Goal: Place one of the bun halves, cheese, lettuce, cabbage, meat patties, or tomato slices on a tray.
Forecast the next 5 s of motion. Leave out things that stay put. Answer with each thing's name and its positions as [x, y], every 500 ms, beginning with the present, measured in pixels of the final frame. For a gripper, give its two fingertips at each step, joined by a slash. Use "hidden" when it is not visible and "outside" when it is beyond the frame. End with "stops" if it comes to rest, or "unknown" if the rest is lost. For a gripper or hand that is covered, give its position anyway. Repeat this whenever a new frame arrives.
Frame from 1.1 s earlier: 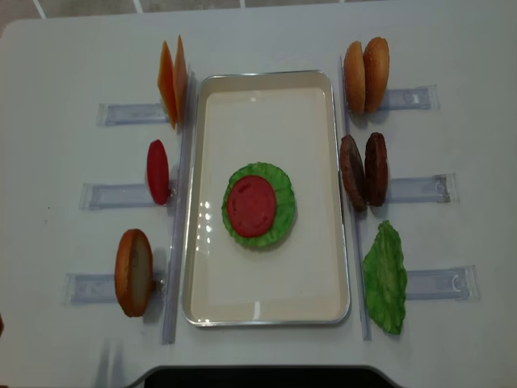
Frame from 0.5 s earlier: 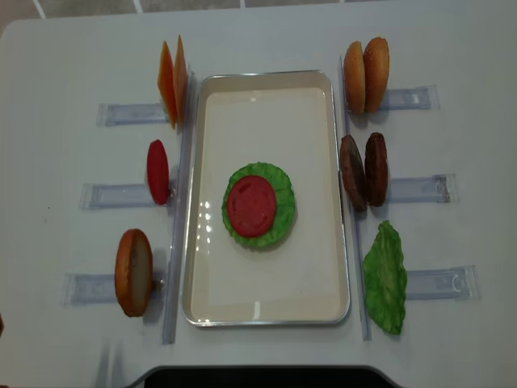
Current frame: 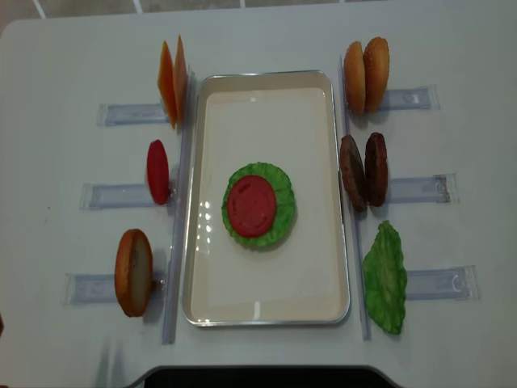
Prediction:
brown meat patty: [353, 173] [353, 173] [353, 173] [353, 173] [353, 173] [353, 173] [341, 171] [316, 168] [290, 165] [231, 155] [241, 178]
black robot gripper: outside outside [490, 103]/[515, 99] [352, 104]/[388, 96] [330, 146]/[365, 136] [329, 160]/[364, 150] [320, 163]/[350, 155] [302, 157]/[322, 153] [284, 151]/[294, 151] [226, 136]/[234, 144] [241, 161]/[246, 170]

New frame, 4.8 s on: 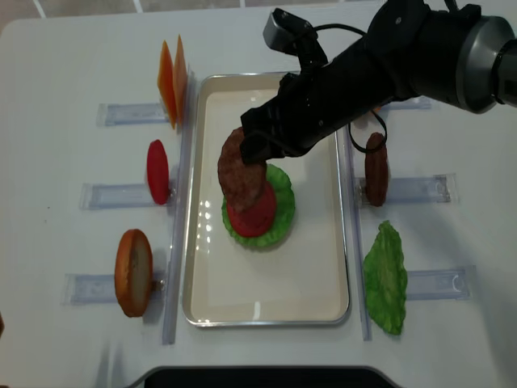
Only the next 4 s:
brown meat patty: [242, 169] [241, 196] [245, 196] [252, 202] stops
black robot gripper: [241, 153]/[246, 162] [241, 178]/[245, 188] [246, 173]/[249, 186] [273, 143]/[280, 162] [343, 87]/[377, 75] outside outside outside outside

